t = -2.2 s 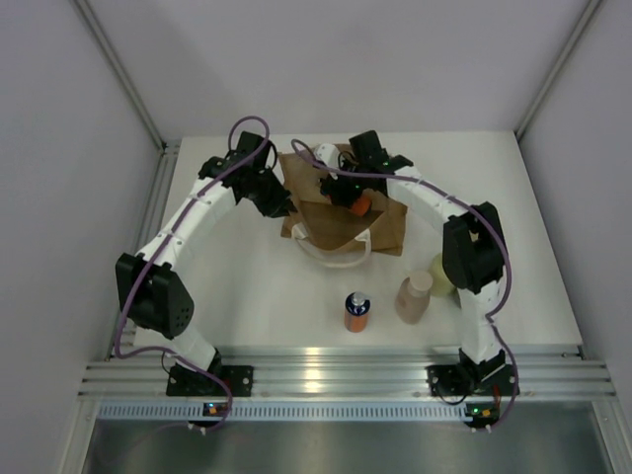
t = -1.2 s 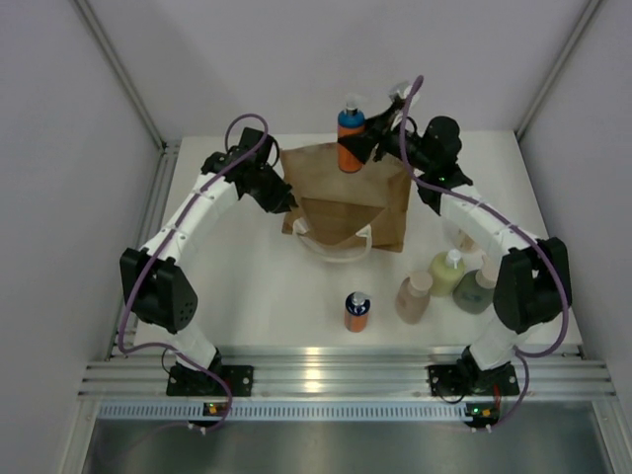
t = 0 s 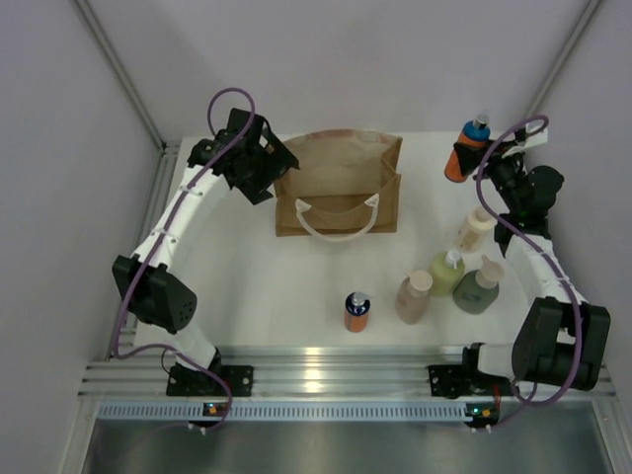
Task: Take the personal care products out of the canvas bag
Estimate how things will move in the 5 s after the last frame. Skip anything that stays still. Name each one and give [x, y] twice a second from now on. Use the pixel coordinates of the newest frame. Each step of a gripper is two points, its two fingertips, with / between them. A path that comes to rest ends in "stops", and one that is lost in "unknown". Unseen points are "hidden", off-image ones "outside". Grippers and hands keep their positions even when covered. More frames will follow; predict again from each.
orange bottle with blue top: [467, 149] [487, 162] [505, 176] [499, 189] [499, 191] [500, 191] [499, 189] [499, 189] [498, 189] [496, 188] [492, 184]
robot's left gripper: [271, 195]/[297, 168] [248, 177]/[279, 154] [204, 182]/[240, 162] [207, 188]/[245, 171] [207, 188]/[245, 171] [214, 189]/[251, 172] [216, 189]/[254, 174] [218, 187]/[255, 172] [220, 191]/[257, 176] [222, 196]/[259, 183] [222, 198]/[259, 185]
robot's right gripper: [459, 141]/[477, 137] [488, 151]/[507, 151] [499, 168]/[517, 170] [492, 182]/[509, 185] [490, 185]/[508, 188] [501, 169]/[526, 171] [513, 168]/[533, 175] [511, 156]/[540, 169] [476, 175]/[503, 184] [485, 183]/[500, 186] [479, 175]/[494, 180]

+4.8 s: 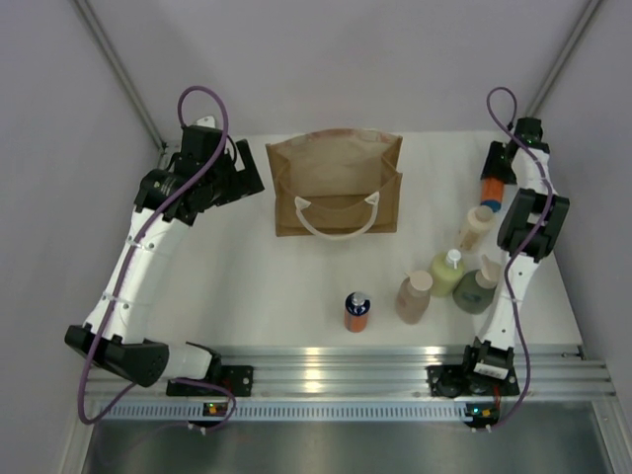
orange bottle with blue top: [493, 188] [490, 176] [481, 191] [494, 177] [510, 176] [502, 186] stops
robot's left gripper: [221, 196]/[259, 183] [221, 198]/[259, 185] [219, 202]/[256, 188] [217, 205]/[255, 192] [217, 207]/[255, 195] [222, 214]/[259, 203] [221, 215]/[258, 204] [218, 212]/[256, 200] [202, 181]/[241, 166] [167, 187]/[209, 173] [145, 232]/[188, 214]
robot's right gripper: [481, 180]/[497, 184] [483, 154]/[500, 158] [473, 181]/[489, 183] [493, 157]/[512, 159] [509, 157]/[527, 160] [498, 169]/[516, 171] [487, 176]/[518, 180] [502, 152]/[538, 156] [529, 134]/[568, 147] [535, 182]/[589, 198] [543, 261]/[603, 274]

